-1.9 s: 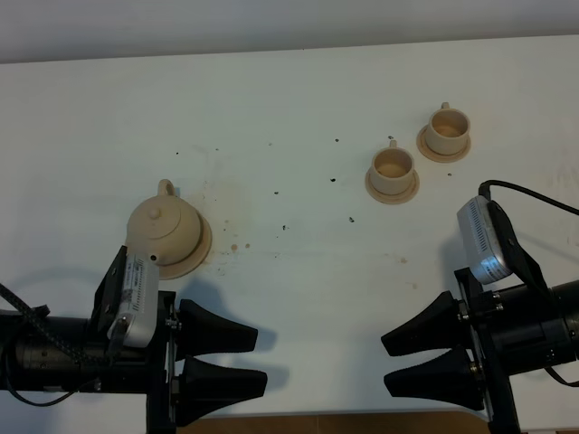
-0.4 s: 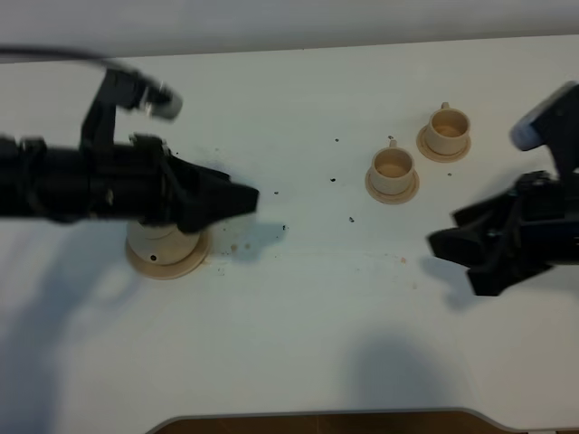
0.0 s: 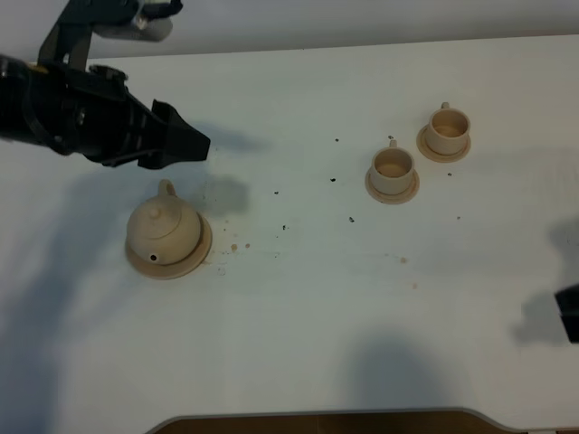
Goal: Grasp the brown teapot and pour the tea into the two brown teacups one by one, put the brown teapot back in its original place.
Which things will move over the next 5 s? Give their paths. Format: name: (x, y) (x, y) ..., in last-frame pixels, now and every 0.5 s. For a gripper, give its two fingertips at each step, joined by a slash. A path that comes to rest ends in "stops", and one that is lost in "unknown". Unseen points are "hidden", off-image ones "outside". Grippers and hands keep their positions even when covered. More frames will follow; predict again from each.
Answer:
brown teapot: (164, 229) (164, 229) (164, 229) (164, 229) (164, 229) (164, 229) (164, 229) (164, 229) (159, 230) (151, 232) (146, 233)
left gripper: (182, 130)/(209, 147) (201, 115)/(223, 133) (199, 154)/(227, 158) (190, 159)/(223, 164) (182, 165)/(219, 171) (164, 174)/(206, 180) (136, 179)/(181, 186) (134, 186)/(179, 191) (117, 193)/(162, 198) (87, 197)/(133, 201) (70, 209)/(118, 209)

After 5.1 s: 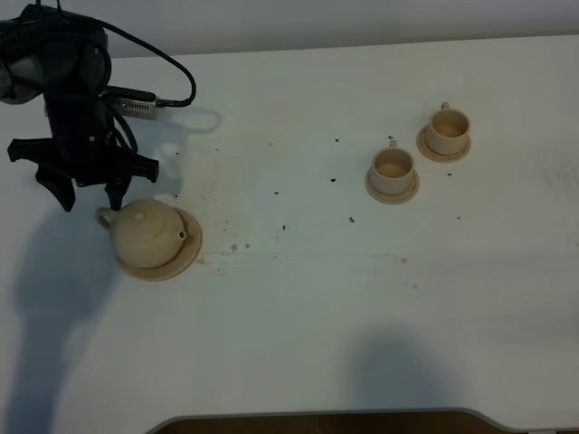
brown teapot: (146, 233) (147, 235) (146, 245) stops
left gripper: (68, 211)/(116, 210) (68, 214)/(116, 213) (54, 242)/(102, 238) (41, 220)/(89, 224) (74, 233)/(115, 249) (77, 238)/(104, 256) (66, 257)/(86, 277) (96, 266)/(87, 285) (87, 253)/(104, 270) (91, 250)/(110, 265) (92, 254)/(110, 271)

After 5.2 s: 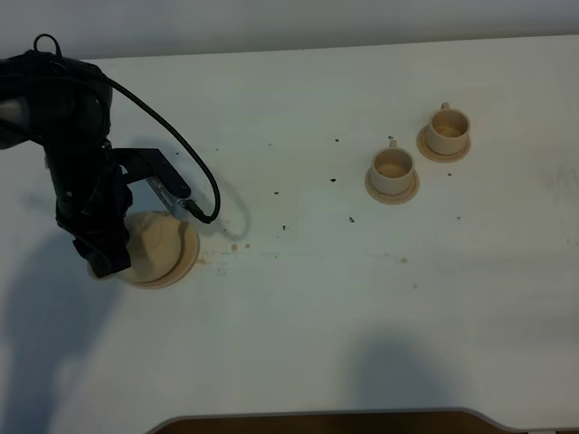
brown teapot: (143, 248) (146, 245) (148, 243) (150, 241) (151, 240) (152, 239) (151, 243) stops
left gripper: (93, 256)/(110, 274) (97, 259)/(114, 272) (101, 262)/(119, 269) (103, 259)/(119, 266) (105, 257)/(120, 264) (106, 255)/(121, 262) (105, 257)/(119, 267) (111, 274)/(126, 269) (112, 276)/(131, 266) (111, 272)/(136, 263) (110, 268)/(137, 261)

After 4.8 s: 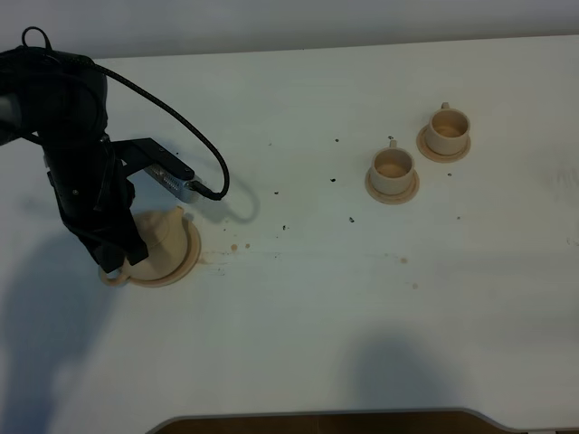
brown teapot: (150, 246) (150, 239) (155, 213) (213, 158) (290, 125) (326, 115) (338, 115) (347, 115) (347, 121) (346, 127) (343, 126)
left gripper: (110, 270)/(138, 261) (110, 261)/(134, 257) (110, 235)/(131, 241) (170, 184)/(184, 192) (252, 143)/(271, 154) (291, 142)/(306, 152) (303, 145)/(314, 154) (311, 147)/(318, 156) (299, 146)/(302, 154) (287, 145)/(286, 153) (282, 141)/(279, 148)

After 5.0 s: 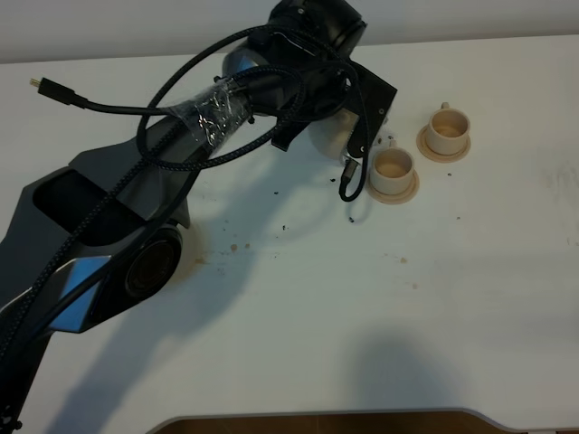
brown teapot: (343, 126) (347, 127) (351, 125) (356, 125) (361, 125) (364, 124) (366, 124) (368, 124) stops
left gripper: (282, 141)/(279, 148) (289, 138)/(284, 144) (294, 134)/(289, 141) (300, 131)/(295, 137) (306, 128)/(301, 134) (310, 124)/(305, 130) (312, 120)/(306, 126) (315, 116)/(310, 122) (317, 112)/(312, 118) (319, 108)/(314, 114) (321, 104)/(316, 111)

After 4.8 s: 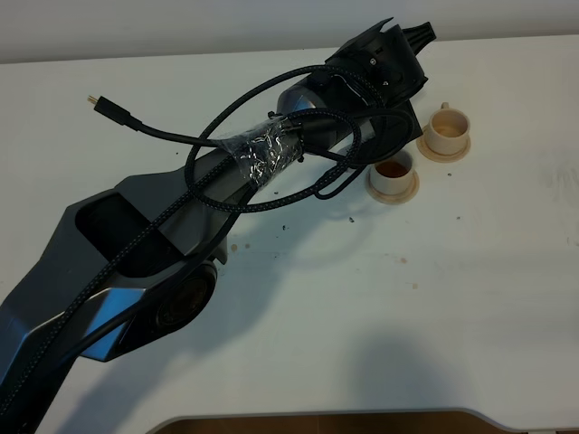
brown teapot: (371, 121) (372, 120) (373, 121) (373, 122) (375, 123) (377, 124) (377, 124) (374, 125) (356, 123) (337, 120) (331, 135)
left gripper: (320, 106)/(315, 112) (322, 102)/(317, 109) (324, 103)/(318, 109) (325, 103)/(319, 109) (327, 102)/(322, 108) (330, 100)/(324, 107) (331, 100)/(325, 106) (324, 107)/(319, 114) (302, 121)/(297, 127) (285, 137)/(281, 144) (288, 156)/(288, 164)

